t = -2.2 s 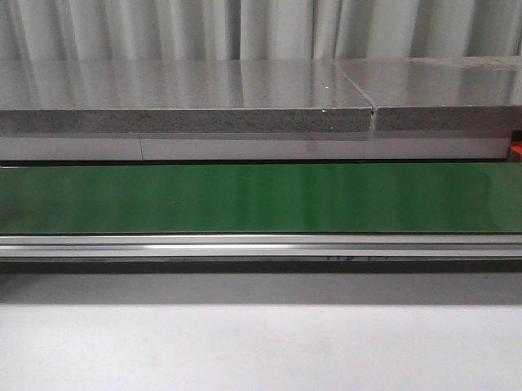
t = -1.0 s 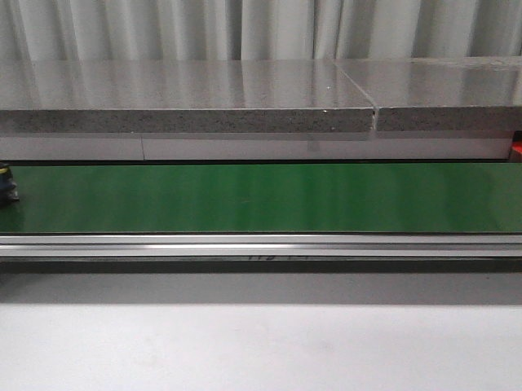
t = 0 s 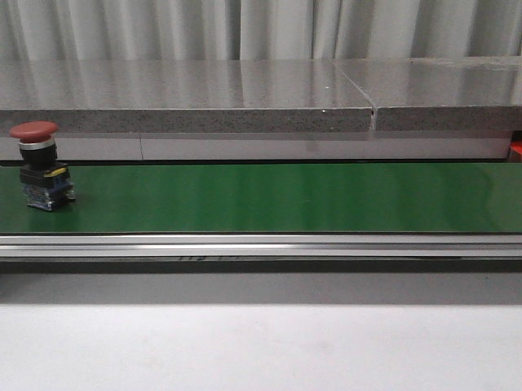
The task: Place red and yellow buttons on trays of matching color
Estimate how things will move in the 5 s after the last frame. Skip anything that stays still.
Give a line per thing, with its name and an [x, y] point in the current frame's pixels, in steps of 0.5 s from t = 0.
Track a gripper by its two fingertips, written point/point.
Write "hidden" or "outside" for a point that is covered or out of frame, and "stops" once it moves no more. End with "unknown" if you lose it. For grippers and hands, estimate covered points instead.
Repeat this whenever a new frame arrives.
red push button: [42, 166] [72, 166] [106, 165] [138, 165] [169, 165] [200, 165] [231, 165] [262, 165] [293, 164] [325, 164] [356, 164]
yellow push button: hidden hidden hidden hidden hidden hidden hidden hidden [17, 164] [43, 164] [69, 163]
robot's left gripper: outside outside outside outside outside outside outside outside/[7, 19] outside outside outside

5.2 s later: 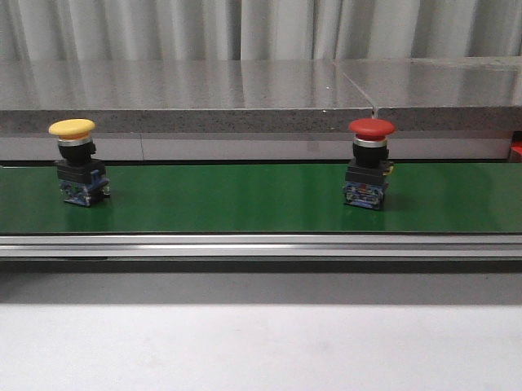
red push button: [369, 164] [403, 164] [433, 164] [467, 152] [489, 105] hidden hidden hidden hidden hidden hidden
yellow push button: [79, 163] [111, 162] [141, 162] [172, 162] [205, 162] [234, 161] [264, 161] [294, 161] [324, 161] [351, 160] [384, 160]
robot's right gripper: outside outside [471, 136]/outside [436, 156]/[471, 155] [478, 74]/[506, 77] outside outside outside outside outside outside

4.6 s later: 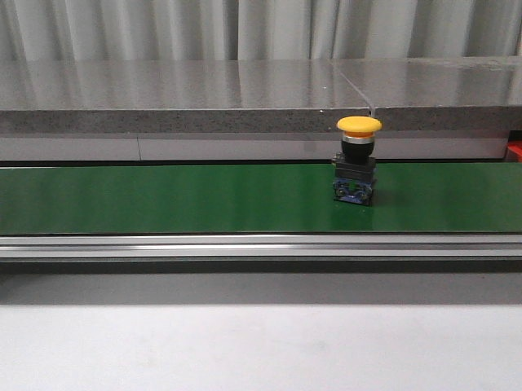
yellow push button: [356, 160] [391, 160] [425, 160] [460, 160] [492, 127] [519, 94] hidden hidden hidden hidden hidden
robot's right gripper: outside outside [508, 106]/outside [448, 155]/[496, 153] [453, 161]/[478, 160] outside outside outside outside outside outside

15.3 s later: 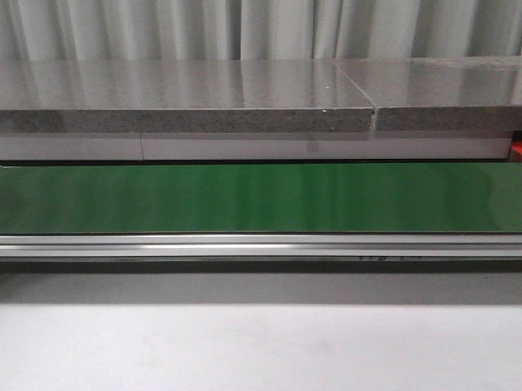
red push button: hidden [1, 199] [6, 182] [19, 169] [50, 169] [84, 169] [114, 168] [145, 168] [176, 168] [207, 168] [238, 168]

